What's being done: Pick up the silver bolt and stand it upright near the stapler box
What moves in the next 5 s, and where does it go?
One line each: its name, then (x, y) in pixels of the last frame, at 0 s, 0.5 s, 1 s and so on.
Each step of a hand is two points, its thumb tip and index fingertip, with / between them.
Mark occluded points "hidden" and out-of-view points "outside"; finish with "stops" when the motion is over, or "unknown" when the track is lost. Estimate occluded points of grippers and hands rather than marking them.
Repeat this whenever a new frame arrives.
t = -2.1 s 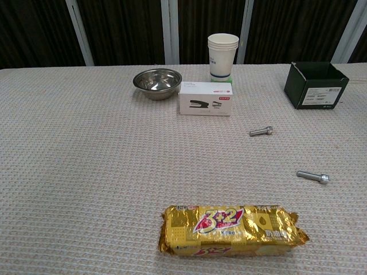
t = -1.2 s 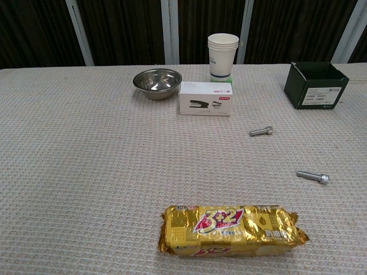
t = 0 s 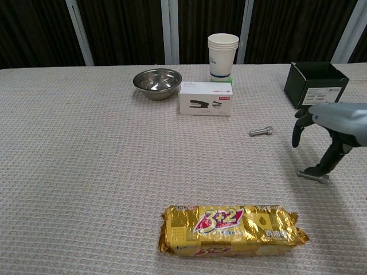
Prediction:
silver bolt: (314, 177) (314, 177) (314, 177) (314, 177) (314, 177) (314, 177) (314, 178) (313, 175) (308, 159) (323, 156) (355, 161)
right robot hand: (306, 171)/(295, 146) (298, 168)/(292, 148) (302, 178)/(298, 161) (303, 180)/(301, 166) (306, 180)/(304, 168) (303, 182)/(303, 171) (302, 181)/(303, 173) (301, 176)/(302, 169) (306, 160)/(307, 154) (321, 155)/(322, 148) (356, 158)/(355, 152)

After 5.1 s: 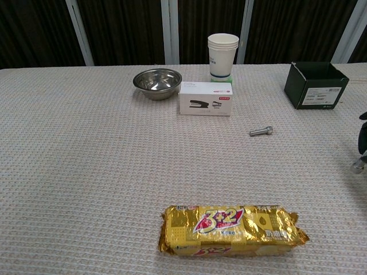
silver bolt: (362, 162) (362, 164) (356, 171) (356, 175) (357, 178) stops
right robot hand: (363, 159)/(362, 153) (362, 162)/(361, 156) (357, 168)/(357, 163) (359, 173)/(357, 166) (364, 178)/(354, 162) (366, 169)/(352, 138) (327, 140)/(312, 104) (281, 129)/(269, 97) (263, 132)/(256, 107) (262, 133)/(258, 116) (259, 135)/(256, 120)

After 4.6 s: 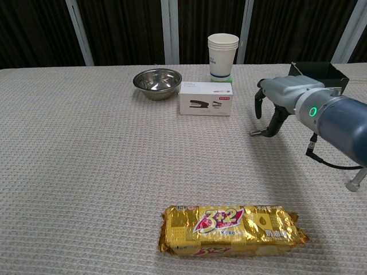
silver bolt: (261, 132) (261, 132) (261, 132) (261, 132) (261, 132) (260, 131) (257, 128) (254, 124) (257, 120) (259, 123) (259, 124)
right robot hand: (262, 133)/(259, 118) (258, 136)/(256, 121) (255, 136)/(254, 123) (253, 136)/(253, 126) (253, 136)/(253, 129) (252, 136)/(251, 129) (249, 131)/(250, 124) (251, 123)/(253, 116) (255, 119)/(256, 112) (256, 121)/(258, 115) (258, 121)/(258, 115)

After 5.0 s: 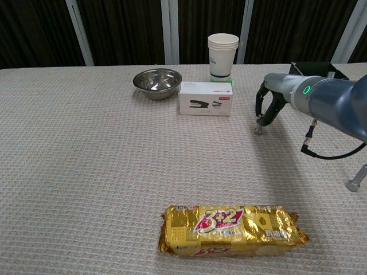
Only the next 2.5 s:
right robot hand: (258, 121)/(258, 115) (259, 121)/(256, 113) (284, 98)/(273, 85) (299, 84)/(283, 68) outside outside

